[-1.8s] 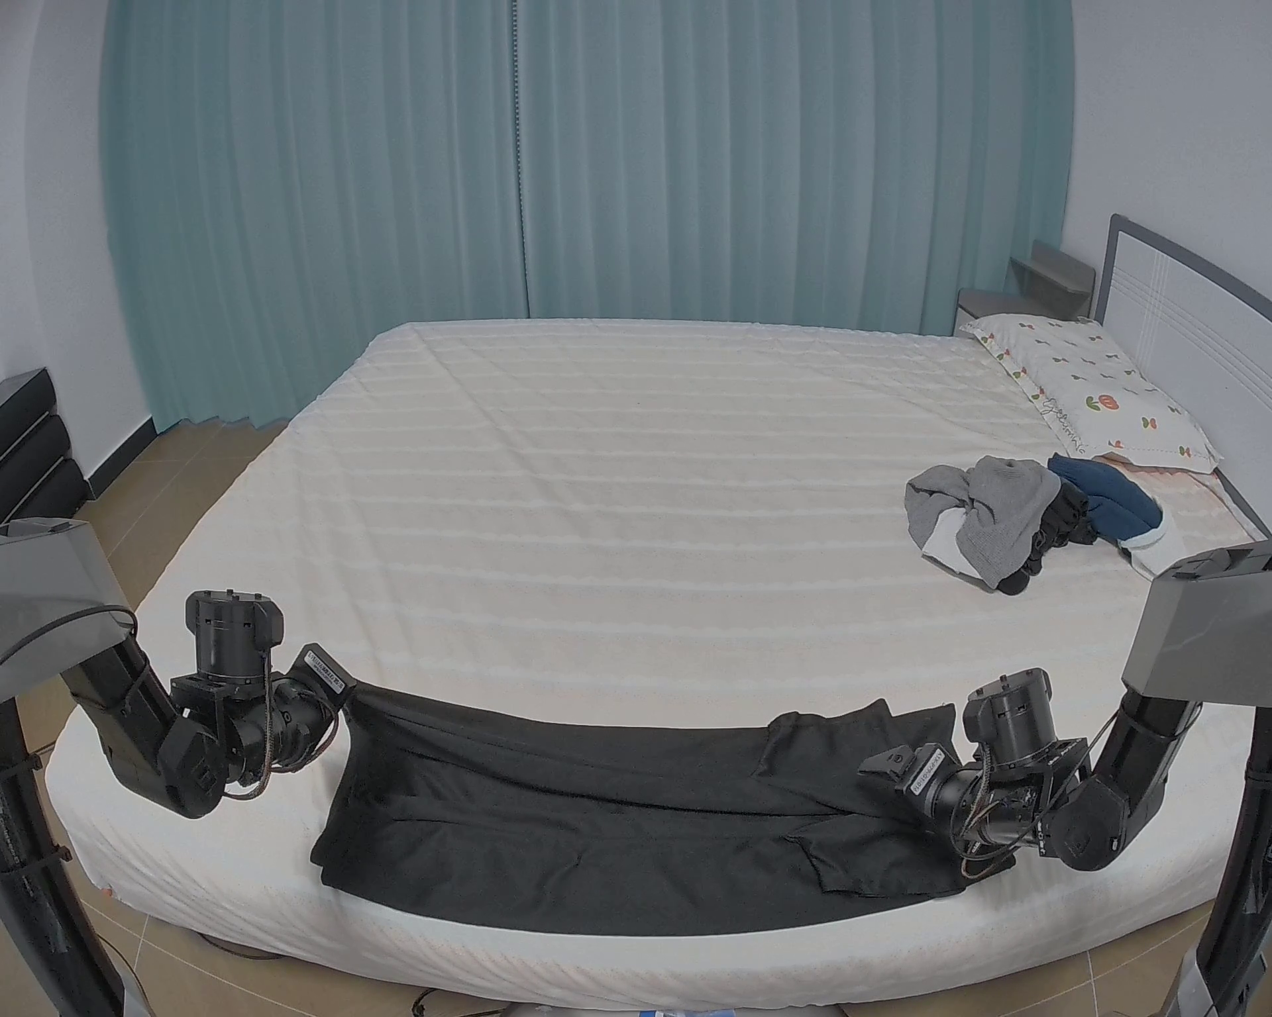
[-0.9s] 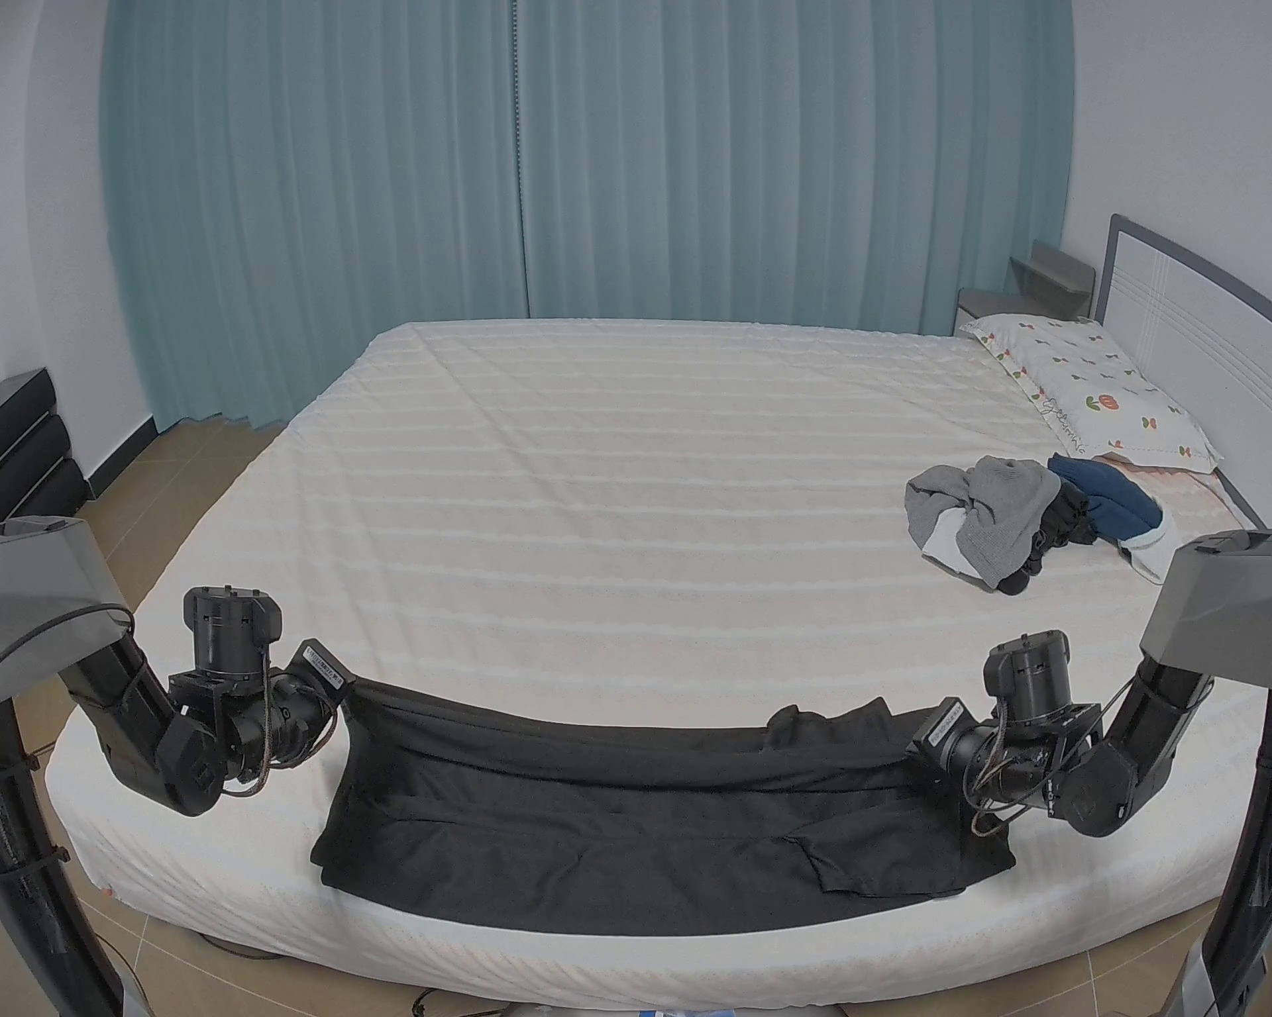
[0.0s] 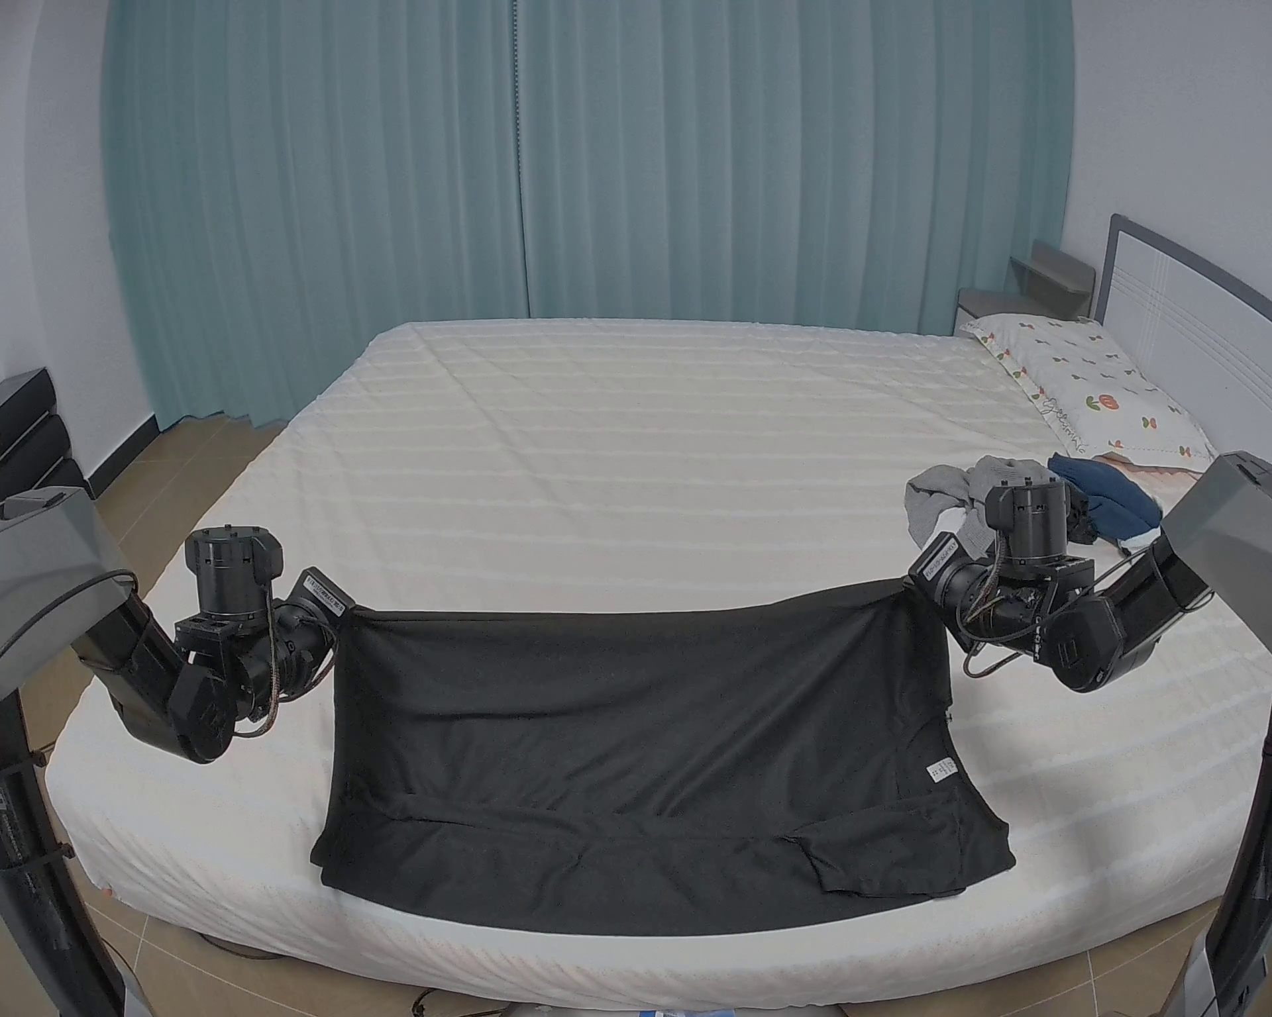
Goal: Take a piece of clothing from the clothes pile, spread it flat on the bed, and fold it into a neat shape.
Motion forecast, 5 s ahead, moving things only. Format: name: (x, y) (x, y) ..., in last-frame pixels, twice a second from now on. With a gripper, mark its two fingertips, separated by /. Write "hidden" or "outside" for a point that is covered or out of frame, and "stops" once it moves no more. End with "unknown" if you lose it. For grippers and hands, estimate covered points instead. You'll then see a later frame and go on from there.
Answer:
black shirt: (652, 759) (650, 763) (651, 769) (653, 778) (653, 771) (657, 772) (661, 791) (662, 810) stops
robot's left gripper: (340, 612)/(343, 608) (336, 615)/(338, 611) (329, 616)/(332, 612) (333, 651)/(336, 648) (335, 627)/(338, 624) (343, 641)/(346, 638) (337, 691)/(340, 688) (330, 743)/(334, 741) (336, 776)/(340, 775) (327, 791)/(357, 780) (294, 788)/(365, 754)
robot's right gripper: (915, 571)/(917, 574) (908, 587)/(911, 590) (902, 595)/(905, 599) (916, 631)/(919, 634) (904, 590)/(906, 593) (892, 598)/(894, 601) (907, 660)/(910, 662) (929, 734)/(933, 736) (938, 769)/(941, 770) (934, 781)/(949, 785) (916, 726)/(981, 755)

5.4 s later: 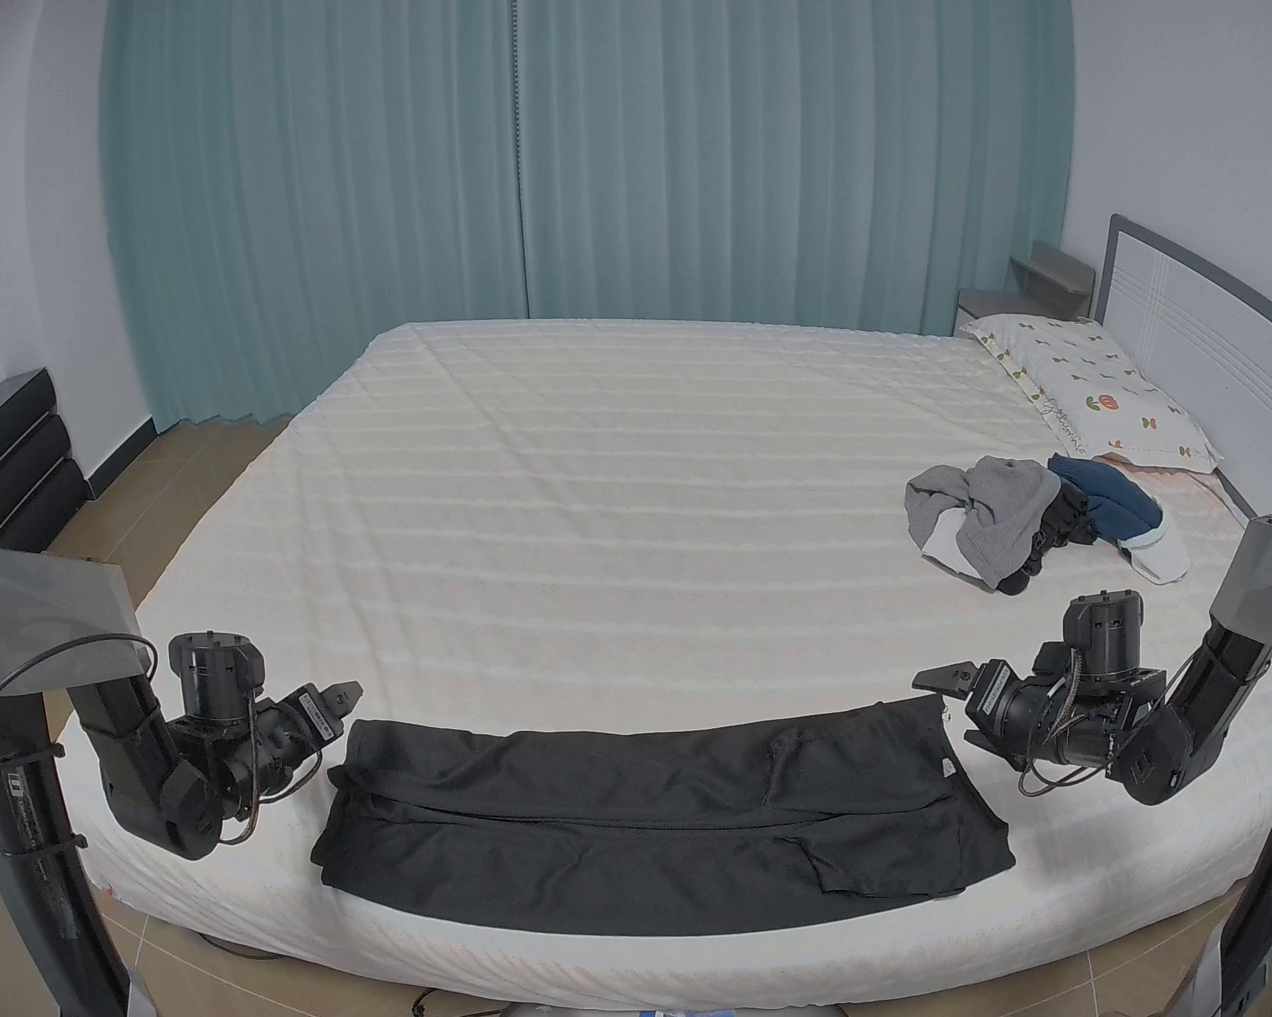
black shirt: (662, 820) (662, 820) (660, 818) (660, 818) (660, 818) (666, 794) stops
robot's left gripper: (292, 731)/(358, 689) (348, 732)/(384, 705) (349, 714)/(352, 711) (325, 733)/(368, 693) (310, 749)/(363, 697) (314, 788)/(379, 751) (324, 813)/(372, 798) (320, 828)/(325, 828) (308, 829)/(335, 826) (277, 778)/(349, 752) (309, 753)/(380, 728)
robot's right gripper: (921, 670)/(969, 725) (929, 677)/(966, 739) (929, 687)/(965, 751) (932, 686)/(968, 750) (933, 693)/(963, 761) (933, 688)/(959, 755) (929, 704)/(956, 770) stops

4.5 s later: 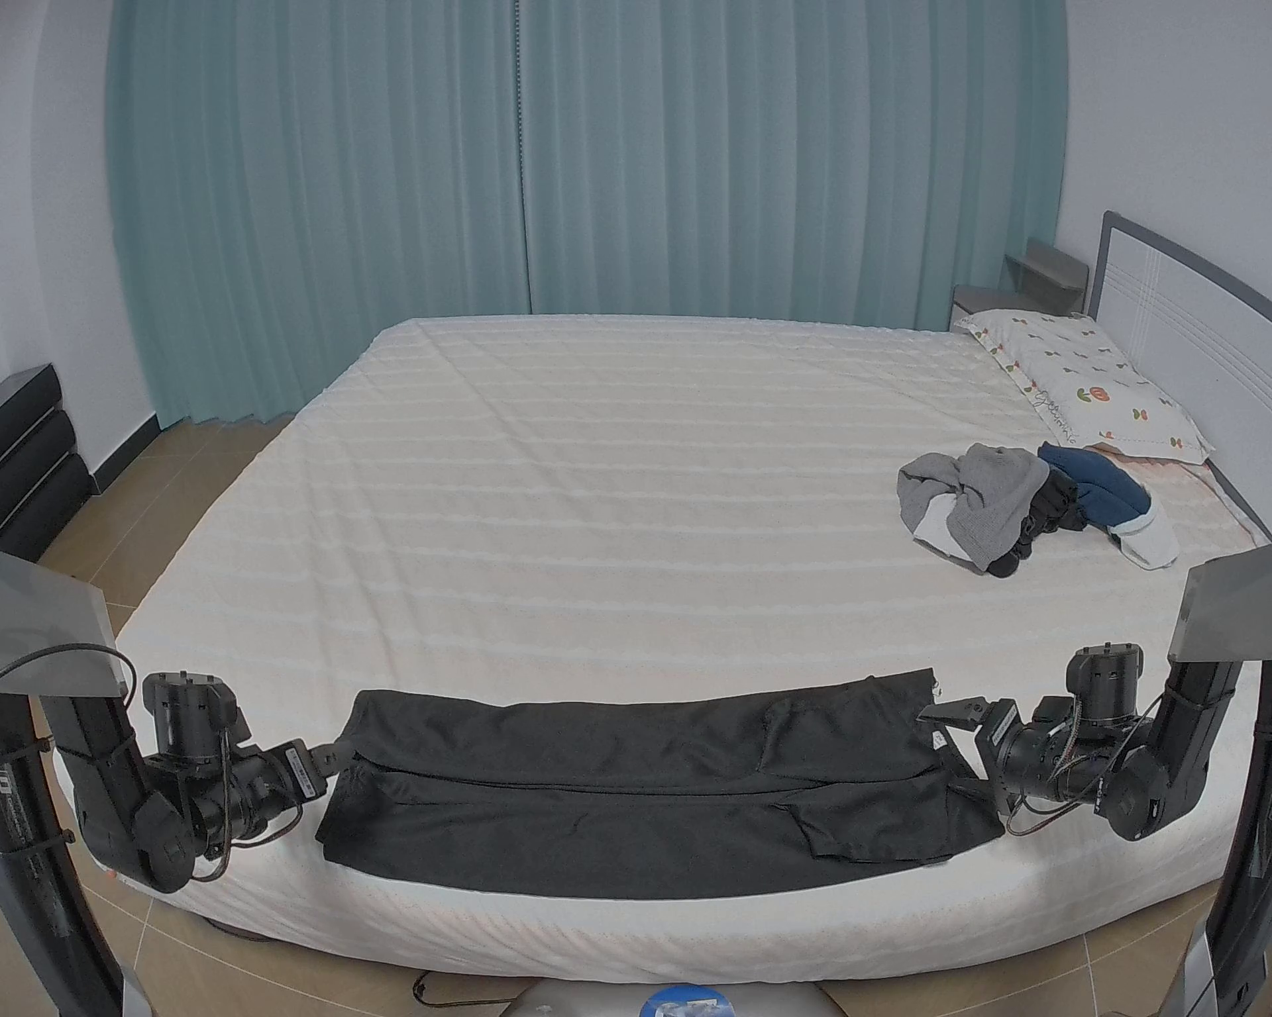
black shirt: (660, 791) (660, 791) (660, 791) (660, 791) (660, 789) (660, 767) (650, 763) (613, 765) (572, 766) (520, 769) (501, 768)
robot's left gripper: (279, 773)/(350, 745) (312, 753)/(383, 730) (342, 770)/(415, 753) (376, 753)/(381, 752) (375, 745)/(380, 744) (375, 726)/(380, 724) (383, 712)/(388, 710) (397, 708)/(402, 706) (459, 702)/(465, 701) (548, 689)/(555, 687) (584, 714)/(601, 708)
robot's right gripper: (925, 707)/(953, 772) (925, 707)/(953, 772) (924, 708)/(953, 773) (923, 709)/(951, 774) (928, 701)/(955, 767) (961, 666)/(981, 733) (955, 678)/(976, 742) stops

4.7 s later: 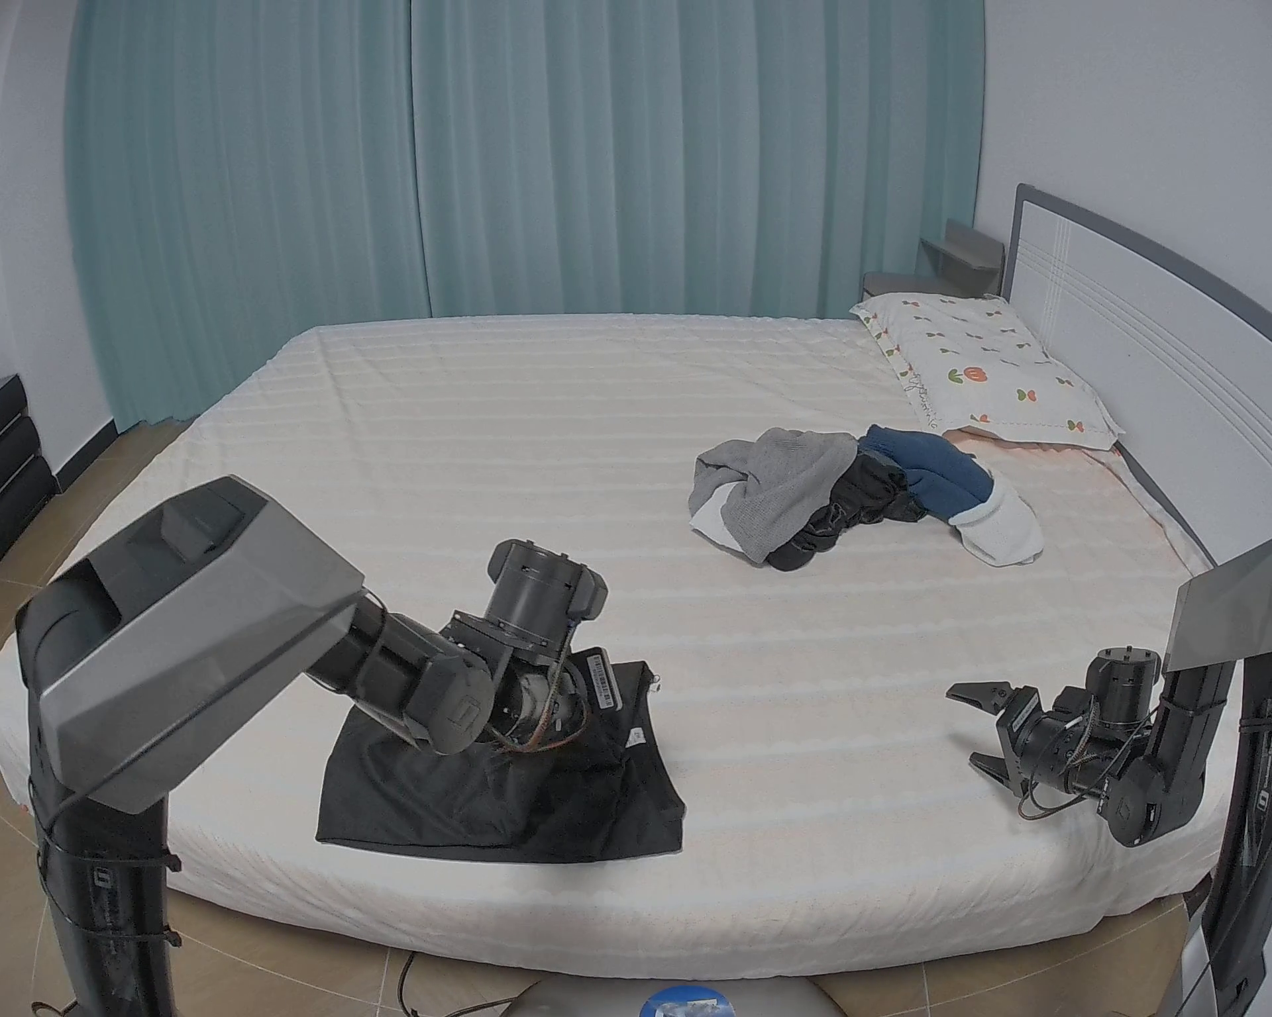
black shirt: (503, 771) (501, 767) (499, 764) (497, 761) (517, 753) (537, 745) (616, 744) (710, 745) (770, 749) stops
robot's left gripper: (571, 694)/(577, 692) (561, 726)/(629, 701) (532, 739)/(623, 696) (473, 766)/(548, 709) (447, 753)/(512, 689) (407, 744)/(460, 673) (394, 740)/(444, 668) (394, 745)/(443, 673) (397, 753)/(447, 683) stops
robot's right gripper: (953, 684)/(974, 748) (952, 685)/(973, 748) (952, 685)/(973, 749) (952, 686)/(973, 749) (951, 686)/(973, 749) (954, 680)/(976, 744) (901, 674)/(944, 735) (795, 671)/(875, 702) (798, 712)/(886, 720) (842, 739)/(927, 746) (905, 761)/(984, 770)

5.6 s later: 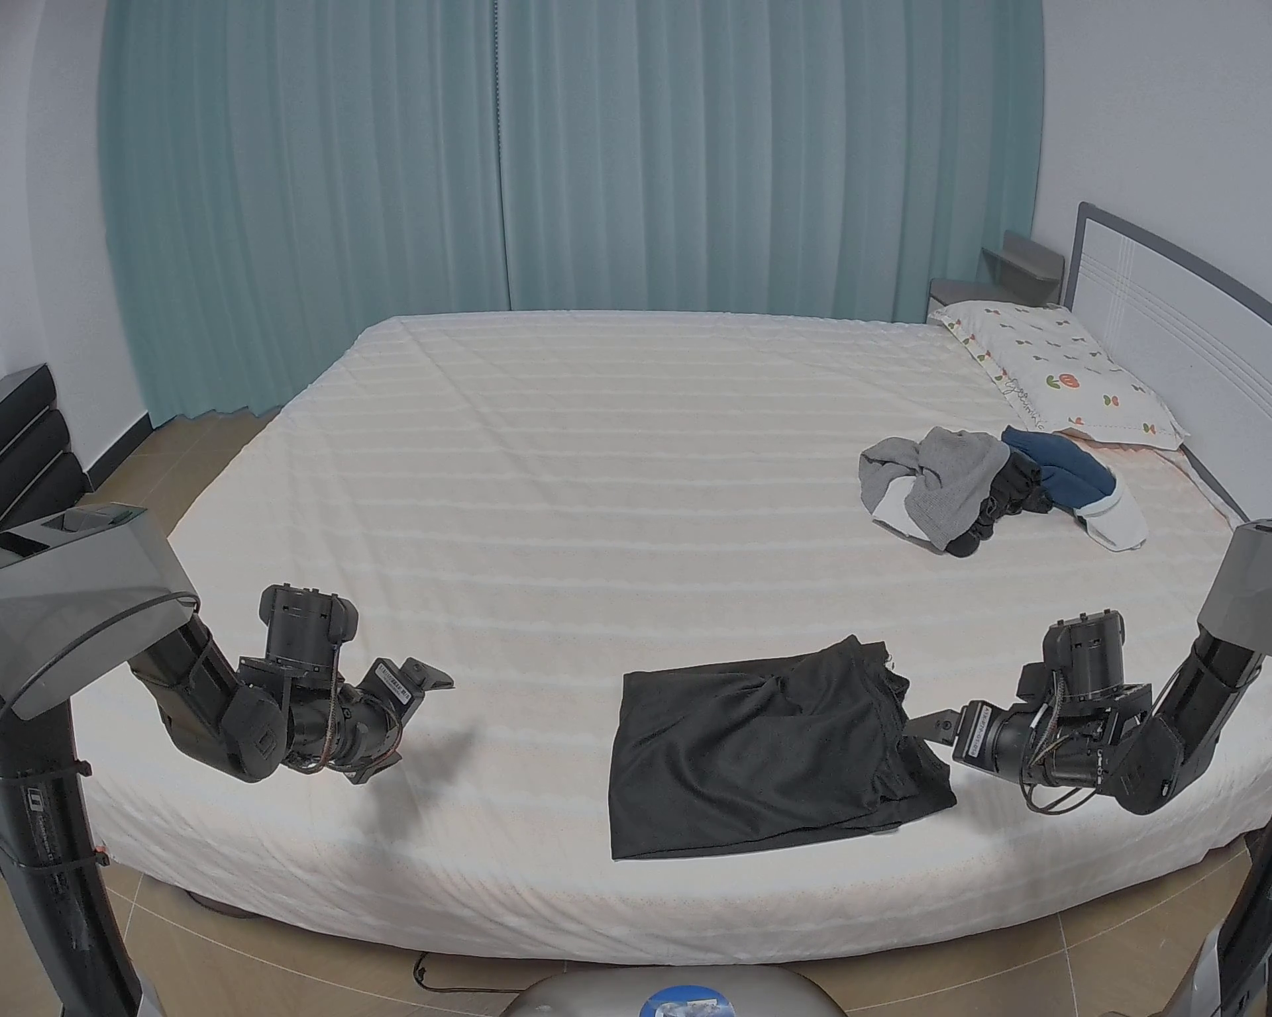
black shirt: (773, 755) (773, 755) (771, 755) (772, 756) (773, 757) (780, 784) stops
robot's right gripper: (909, 717)/(975, 744) (876, 745)/(935, 757) (937, 778)/(941, 779) (953, 791)/(957, 792) (913, 701)/(974, 724) (841, 637)/(903, 667) (833, 661)/(886, 685) (884, 674)/(888, 675) (898, 678)/(902, 680) (889, 676)/(945, 709) (903, 767)/(958, 782)

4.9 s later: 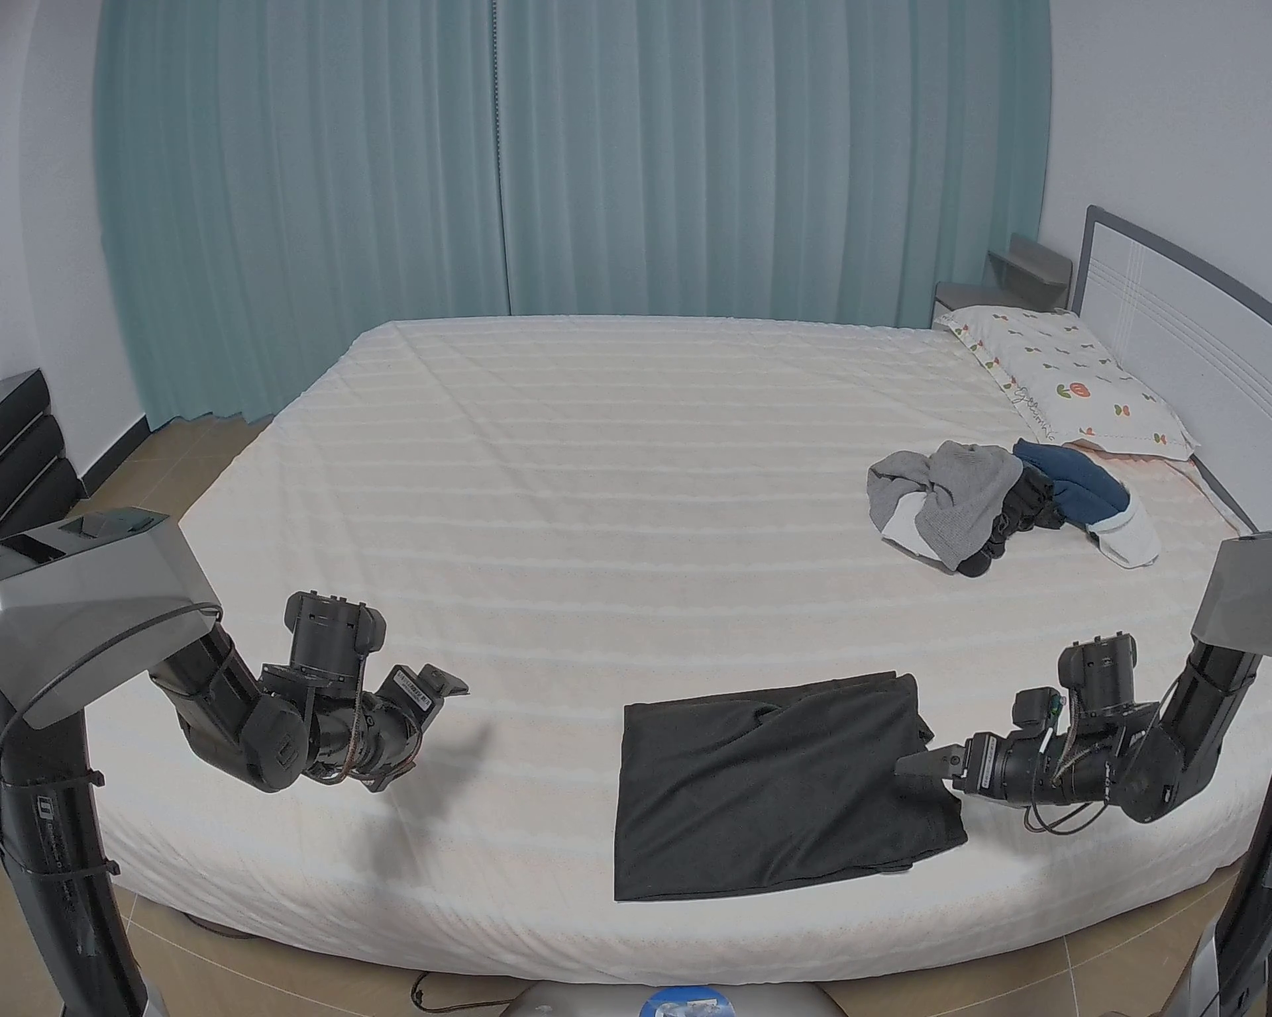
robot's left gripper: (412, 761)/(463, 691) (412, 760)/(464, 690) (413, 761)/(464, 691) (413, 761)/(464, 691) (413, 761)/(464, 691) (413, 762)/(465, 691) (414, 758)/(465, 688) (483, 697)/(537, 627) (565, 684)/(638, 631) (605, 709)/(675, 665) (638, 698)/(642, 696)
robot's right gripper: (901, 758)/(956, 775) (906, 801)/(951, 811) (948, 825)/(951, 825) (966, 827)/(970, 827) (937, 768)/(991, 783) (880, 657)/(933, 686) (902, 674)/(905, 676) stops

